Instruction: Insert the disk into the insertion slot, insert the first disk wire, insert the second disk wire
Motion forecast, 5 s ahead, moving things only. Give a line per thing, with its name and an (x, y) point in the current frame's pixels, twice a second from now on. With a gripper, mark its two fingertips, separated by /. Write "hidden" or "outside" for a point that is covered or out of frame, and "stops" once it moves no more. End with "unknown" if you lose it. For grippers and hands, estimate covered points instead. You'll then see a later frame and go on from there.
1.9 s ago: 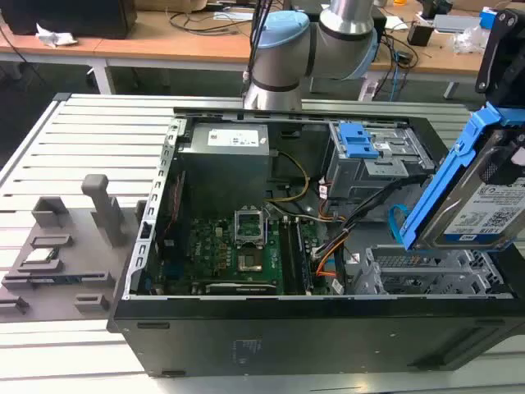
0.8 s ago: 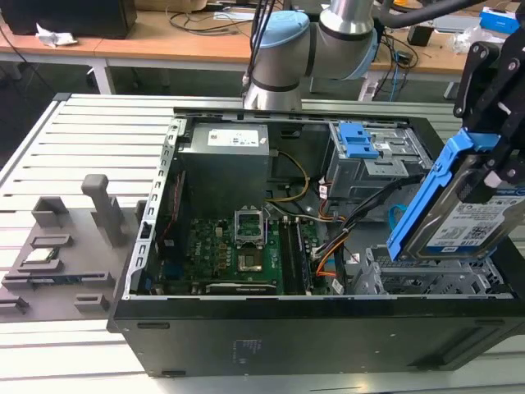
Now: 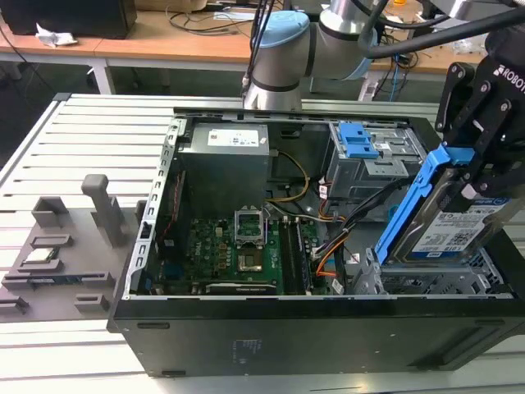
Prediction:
hard disk in blue caddy: (455, 210) (450, 216) (444, 224) (440, 229) (436, 234) (436, 235) (422, 258) (409, 277) (407, 281) stops
black two-finger gripper: (451, 209)/(450, 197) (446, 215)/(445, 203) (440, 223)/(438, 211) (436, 229)/(434, 216) (432, 233)/(431, 221) (432, 234)/(431, 221) (431, 233)/(427, 214) (429, 228)/(424, 208) (428, 227)/(423, 207) (430, 226)/(425, 206) (434, 225)/(429, 205)

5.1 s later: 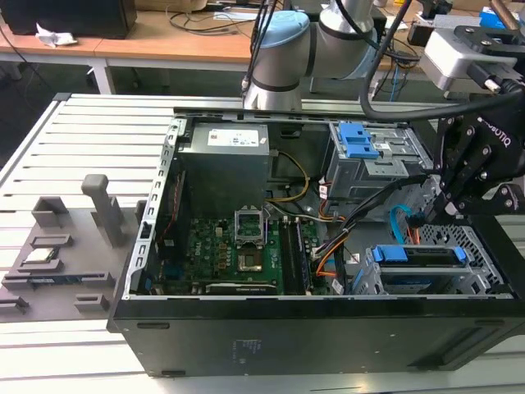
black two-finger gripper: (435, 225)/(430, 205) (439, 220)/(434, 201) (436, 217)/(431, 198) (434, 216)/(429, 198) (435, 219)/(432, 207) (434, 222)/(432, 211) (431, 225)/(429, 214) (430, 228)/(428, 217) (429, 226)/(427, 218) (430, 228)/(429, 222) (434, 236)/(433, 231)

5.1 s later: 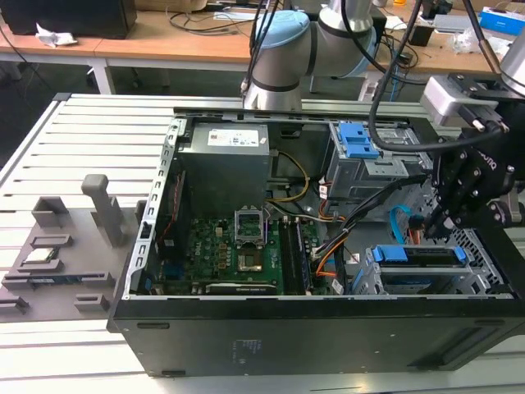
black two-finger gripper: (435, 238)/(434, 232) (438, 245)/(437, 239) (440, 250)/(439, 244) (440, 252)/(439, 246) (440, 252)/(439, 246) (440, 253)/(439, 247) (442, 250)/(441, 244) (444, 247)/(443, 241) (445, 244)/(445, 238) (450, 234)/(449, 228) (455, 223)/(454, 217)

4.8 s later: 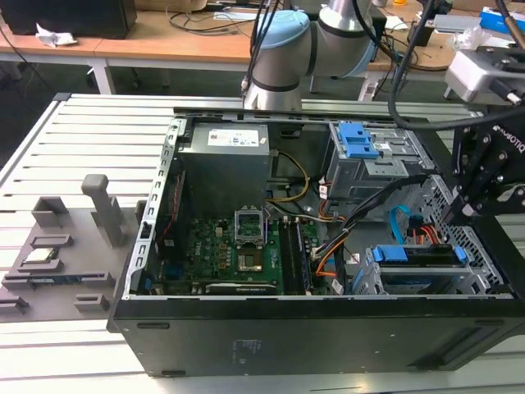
black two-finger gripper: (453, 225)/(452, 219) (458, 220)/(457, 214) (460, 216)/(460, 210) (461, 215)/(460, 209) (458, 219)/(456, 208) (440, 225)/(437, 214) (428, 227)/(426, 217) (421, 227)/(419, 217) (413, 227)/(412, 217) (414, 230)/(413, 220) (415, 232)/(414, 224)

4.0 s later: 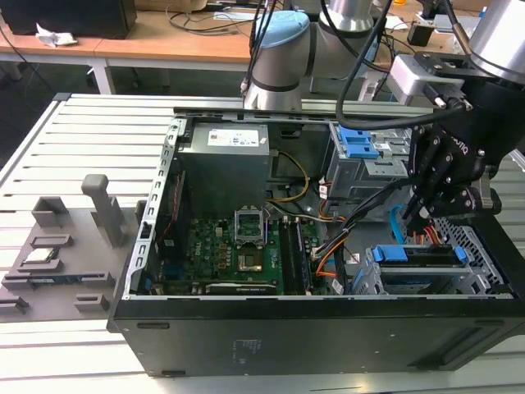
blue SATA data wire: (400, 222) (401, 222) (401, 223) (402, 224) (403, 225) (404, 226) (405, 227) (408, 228) stops
black two-finger gripper: (413, 227)/(412, 217) (414, 230)/(413, 220) (415, 232)/(414, 224) (416, 235)/(415, 227) (416, 237)/(416, 231) (418, 241)/(417, 235) (420, 245)/(419, 239) (422, 249)/(422, 243) stops

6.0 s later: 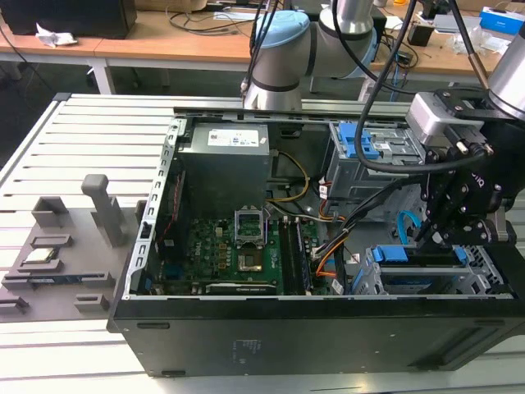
black two-finger gripper: (426, 251)/(425, 245) (425, 251)/(425, 246) (425, 252)/(424, 246) (425, 252)/(424, 246) (425, 252)/(424, 246) (424, 253)/(423, 247) (424, 253)/(423, 247) (423, 255)/(422, 245) (431, 238)/(429, 228) (438, 225)/(436, 215) (444, 215)/(441, 204)

